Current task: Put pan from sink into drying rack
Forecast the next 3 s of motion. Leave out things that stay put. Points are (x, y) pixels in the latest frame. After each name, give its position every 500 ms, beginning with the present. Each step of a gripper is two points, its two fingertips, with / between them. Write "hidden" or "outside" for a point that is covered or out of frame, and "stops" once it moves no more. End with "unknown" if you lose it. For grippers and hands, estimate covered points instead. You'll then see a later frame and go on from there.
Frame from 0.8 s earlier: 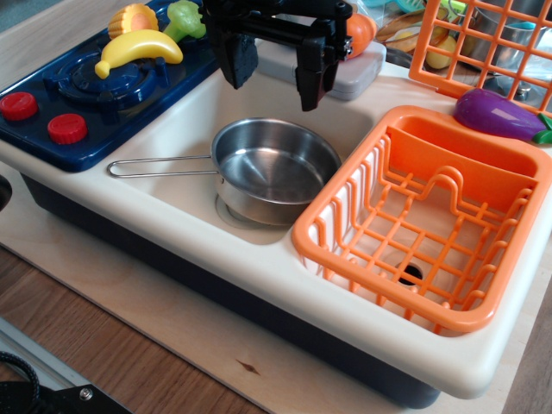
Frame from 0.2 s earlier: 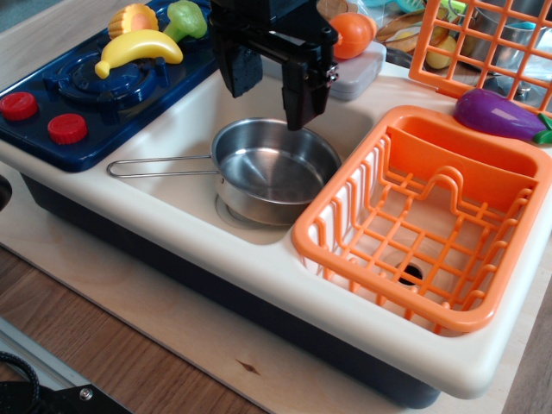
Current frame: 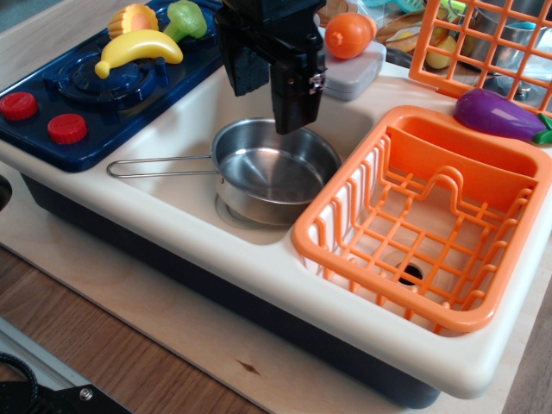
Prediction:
small steel pan with wire handle: (269, 171) (269, 171) (269, 171) (267, 166) (292, 140) (324, 111) (343, 93)
black robot gripper: (244, 94)/(287, 132) (246, 136)/(277, 182) (251, 170)/(277, 216) (262, 203)/(273, 223) (306, 181)/(313, 192) (358, 146)/(366, 157) (389, 124)/(398, 135)

